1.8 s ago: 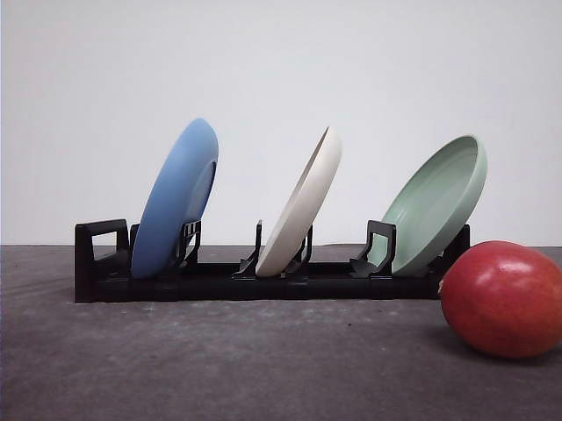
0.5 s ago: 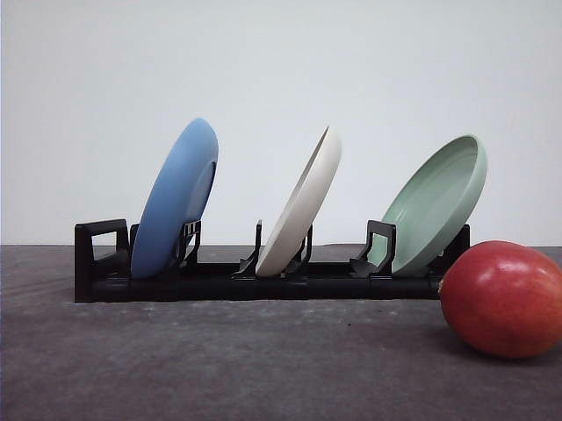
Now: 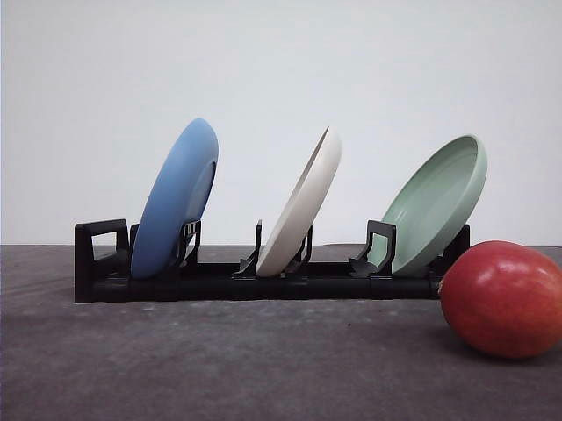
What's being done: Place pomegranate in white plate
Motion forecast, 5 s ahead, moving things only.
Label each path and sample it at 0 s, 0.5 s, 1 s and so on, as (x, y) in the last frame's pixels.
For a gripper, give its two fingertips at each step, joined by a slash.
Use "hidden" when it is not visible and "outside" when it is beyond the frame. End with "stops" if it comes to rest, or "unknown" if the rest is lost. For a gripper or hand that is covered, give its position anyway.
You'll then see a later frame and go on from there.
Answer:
white plate: (299, 202) (299, 202) (299, 202) (299, 202) (299, 202) (299, 202) (300, 201) (293, 134) (266, 34) (220, 147) (201, 288)
robot's left gripper: outside outside outside (155, 68)/(194, 15) (305, 99)/(349, 68) (339, 173)/(383, 159) (361, 176)/(361, 176) (369, 99)/(369, 99) outside (348, 30)/(348, 30) (340, 346)/(340, 346)

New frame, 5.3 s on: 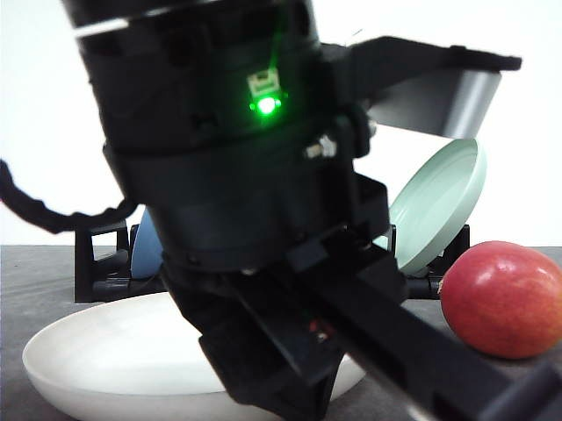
red pomegranate: (506, 299) (506, 299) (506, 299) (506, 299) (506, 299) (506, 299) (508, 300) (464, 232) (306, 239) (222, 286) (214, 302)
robot's left gripper: outside (274, 334)/(374, 405) (167, 17)/outside outside outside outside outside outside outside stops
robot's right gripper: outside outside outside (486, 92)/(547, 135) (468, 221)/(525, 239) (457, 279)/(518, 293) (472, 323)/(525, 329) (455, 278)/(489, 286) (249, 220)/(292, 236) (172, 327)/(226, 331) (148, 337)/(246, 343)

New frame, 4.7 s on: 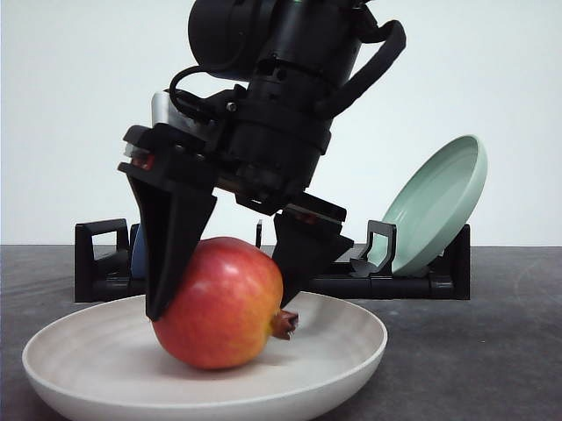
red pomegranate: (219, 303) (209, 302) (201, 302) (204, 302) (206, 303) (209, 303) stops
robot's right gripper: (149, 327)/(240, 333) (156, 272)/(251, 289) outside/(477, 14) outside outside stops

